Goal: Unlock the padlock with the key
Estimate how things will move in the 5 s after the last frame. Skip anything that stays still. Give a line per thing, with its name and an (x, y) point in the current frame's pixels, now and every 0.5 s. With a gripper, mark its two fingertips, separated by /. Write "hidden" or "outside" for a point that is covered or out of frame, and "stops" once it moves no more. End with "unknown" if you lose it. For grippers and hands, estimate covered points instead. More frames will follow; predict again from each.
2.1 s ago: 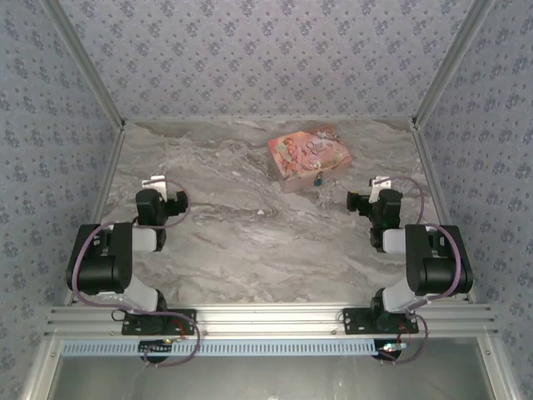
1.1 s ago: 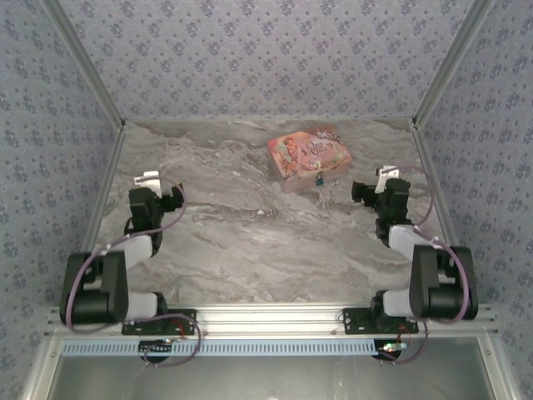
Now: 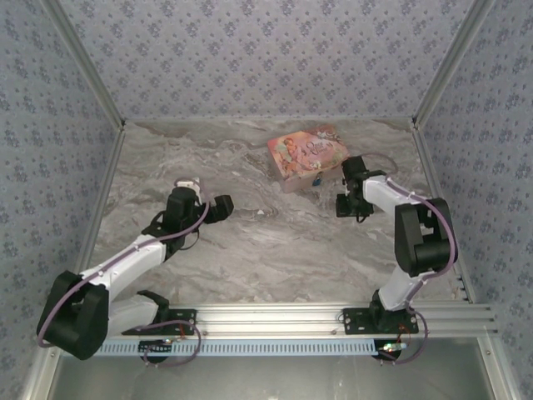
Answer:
small silver key: (336, 209) (336, 209) (336, 209) hidden hidden (270, 181) (266, 174) stops
robot's left gripper: (204, 205)/(228, 199) (205, 203)/(229, 197) (205, 201)/(230, 195) (204, 198)/(228, 190) (227, 183)/(237, 170) (259, 168)/(260, 158) (271, 166)/(270, 157) (271, 165)/(271, 159) (271, 165)/(271, 163) (268, 166)/(268, 166) (261, 165)/(261, 165)
robot's right gripper: (343, 213)/(356, 213) (346, 212)/(353, 211) (349, 212)/(349, 212) (342, 206)/(343, 206) (294, 185)/(295, 185) (271, 179)/(272, 179) (267, 175)/(267, 175) (272, 169)/(273, 169) (274, 169)/(274, 169) (278, 172)/(279, 172) (283, 172)/(287, 170)

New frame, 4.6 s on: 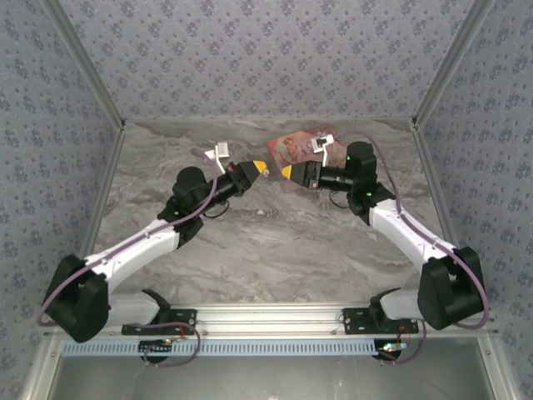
pink illustrated box: (309, 159) (309, 159) (309, 159) (309, 159) (309, 159) (309, 159) (309, 159) (309, 159) (304, 163) (295, 170) (285, 177)
small blue padlock: hidden hidden hidden hidden hidden hidden (321, 179) (318, 180) (308, 186) (294, 195) (278, 204)
small silver key: (266, 173) (266, 174) (266, 174) hidden hidden (275, 171) (307, 187) (322, 196) (322, 198) (316, 196) (306, 193)
robot's left gripper: (264, 165)/(264, 165) (261, 165)/(261, 165) (263, 164)/(263, 164) (264, 162)/(264, 162) (262, 160)/(262, 160) (255, 163)/(263, 165) (258, 171)/(275, 166) (272, 179)/(290, 171) (266, 184)/(283, 176) (234, 190)/(251, 181) (239, 199)/(257, 198)
robot's right gripper: (282, 171)/(284, 172) (279, 171)/(283, 169) (266, 176)/(269, 174) (262, 174)/(263, 173) (263, 172)/(263, 172) (276, 178)/(276, 178) (310, 194)/(311, 194) (326, 199)/(326, 199) (325, 200)/(326, 200) (317, 204)/(317, 204) (306, 196)/(306, 196)

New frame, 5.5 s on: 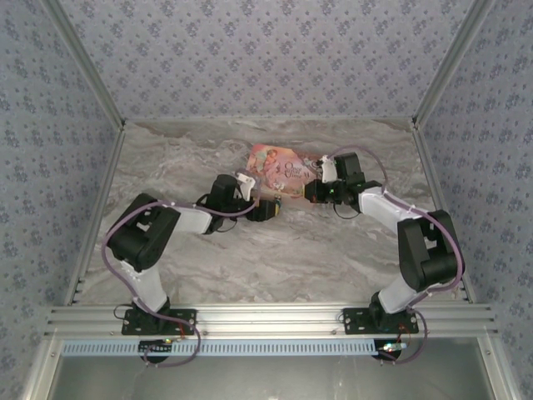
small silver key: (303, 190) (303, 190) (303, 189) (303, 189) (303, 189) (303, 189) (310, 191) (304, 198) (297, 206) (292, 212) (290, 211)
robot's left gripper: (265, 205)/(277, 208) (272, 203)/(283, 206) (279, 200)/(286, 202) (281, 197)/(287, 197) (282, 196)/(287, 194) (283, 195)/(287, 194) (282, 198)/(285, 196) (280, 202)/(283, 199) (280, 205)/(283, 202) stops
robot's right gripper: (304, 192)/(305, 192) (304, 191)/(305, 191) (304, 191)/(304, 191) (304, 190)/(304, 190) (304, 190)/(304, 190) (304, 190)/(304, 190) (310, 190)/(310, 190) (298, 230)/(298, 230) (297, 223)/(297, 222) (295, 216)/(295, 216) (294, 217)/(294, 217)

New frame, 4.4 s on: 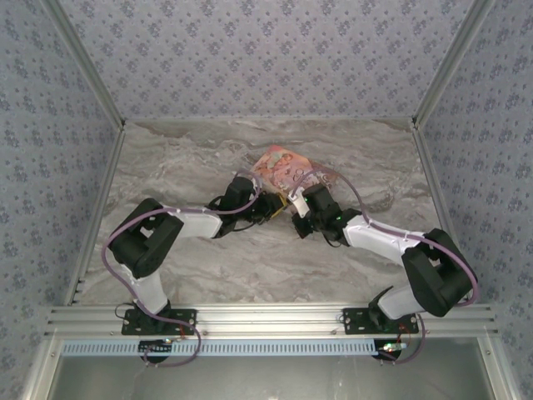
robot's left gripper: (282, 207)/(284, 205) (281, 208)/(284, 205) (281, 208)/(284, 205) (281, 207)/(284, 205) (281, 207)/(284, 204) (282, 207)/(284, 204) (283, 206)/(285, 204) (286, 208)/(288, 205) (283, 219)/(290, 210) (284, 214)/(288, 205) (286, 209)/(287, 207)

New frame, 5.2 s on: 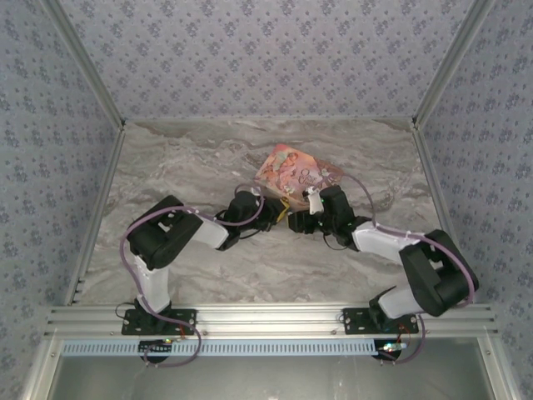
robot's left gripper: (286, 209)/(287, 207) (280, 205)/(280, 203) (281, 205)/(281, 204) (281, 206)/(282, 204) (281, 204)/(282, 203) (282, 204)/(283, 202) (272, 215)/(278, 200) (241, 197)/(251, 180) (251, 176)/(269, 166) (260, 175)/(278, 167) (257, 185)/(272, 179)
robot's right gripper: (288, 219)/(297, 217) (286, 223)/(299, 206) (288, 218)/(292, 209) (286, 212)/(288, 207) (287, 208)/(287, 208) (287, 208)/(288, 208) (290, 213)/(291, 212) (300, 223)/(300, 223) (306, 222)/(312, 227) (315, 213)/(329, 222) (323, 198)/(336, 206)

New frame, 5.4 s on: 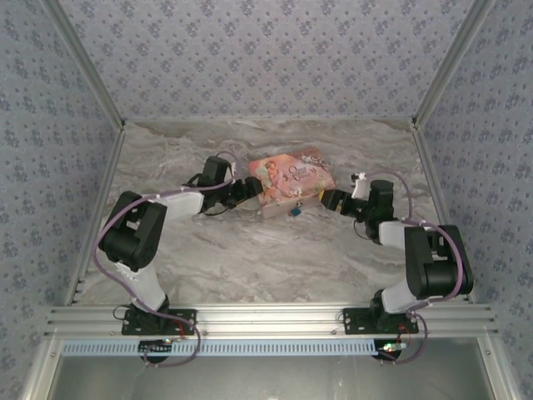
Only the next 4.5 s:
robot's right gripper: (320, 194)/(331, 197) (304, 209)/(312, 208) (294, 207)/(301, 206) (297, 206)/(300, 206) (299, 207)/(299, 207) (306, 204)/(307, 204) (300, 207)/(305, 206) (294, 207)/(299, 206) (296, 207)/(297, 206) (299, 207)/(299, 207)

